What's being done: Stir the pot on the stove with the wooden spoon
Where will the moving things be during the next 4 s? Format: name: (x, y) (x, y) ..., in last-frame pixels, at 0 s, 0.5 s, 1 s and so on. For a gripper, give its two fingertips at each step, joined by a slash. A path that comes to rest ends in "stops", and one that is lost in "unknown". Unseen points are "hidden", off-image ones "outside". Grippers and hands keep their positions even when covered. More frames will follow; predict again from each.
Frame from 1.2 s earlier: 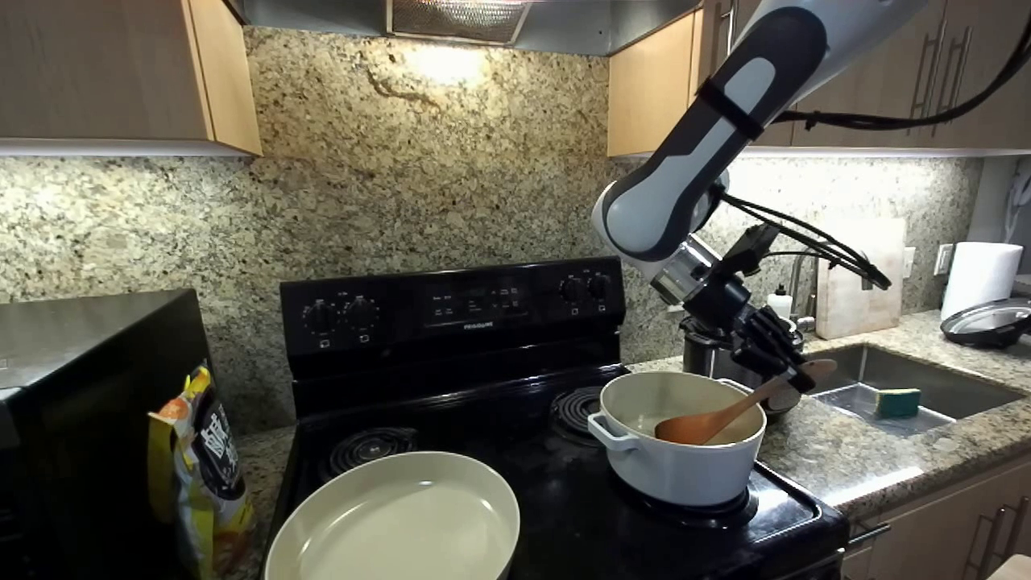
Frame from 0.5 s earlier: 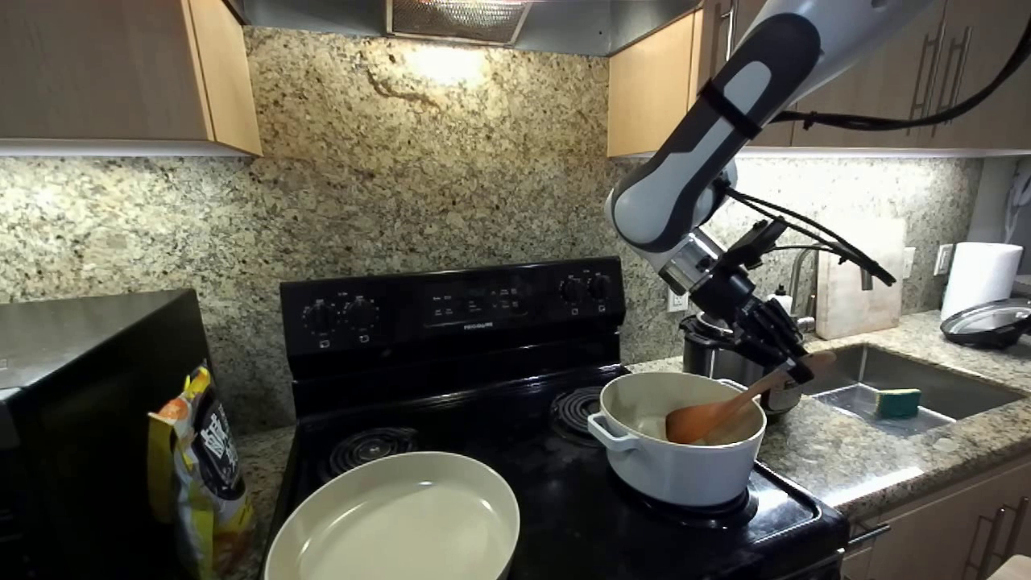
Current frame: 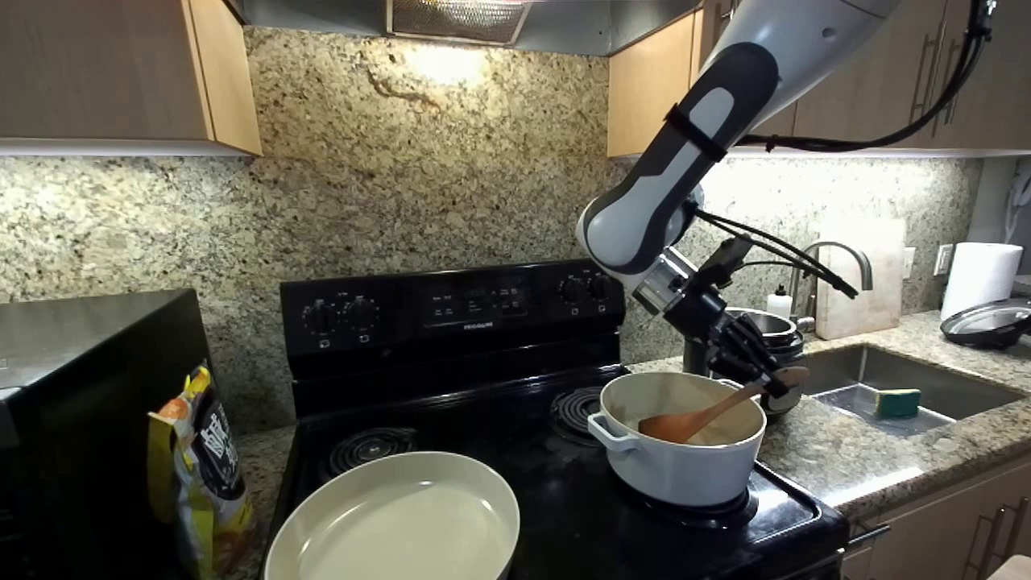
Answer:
wooden spoon: (719, 408) (706, 412) (724, 409) (744, 405) (738, 412) (739, 423) (724, 430) stops
gripper: (787, 383)/(784, 393) (767, 392)/(765, 403) (790, 387)/(789, 398) (816, 378)/(813, 388) (812, 389)/(807, 399) (815, 414)/(808, 423) (820, 417)/(805, 432) (795, 398)/(768, 417) (792, 381)/(766, 395)

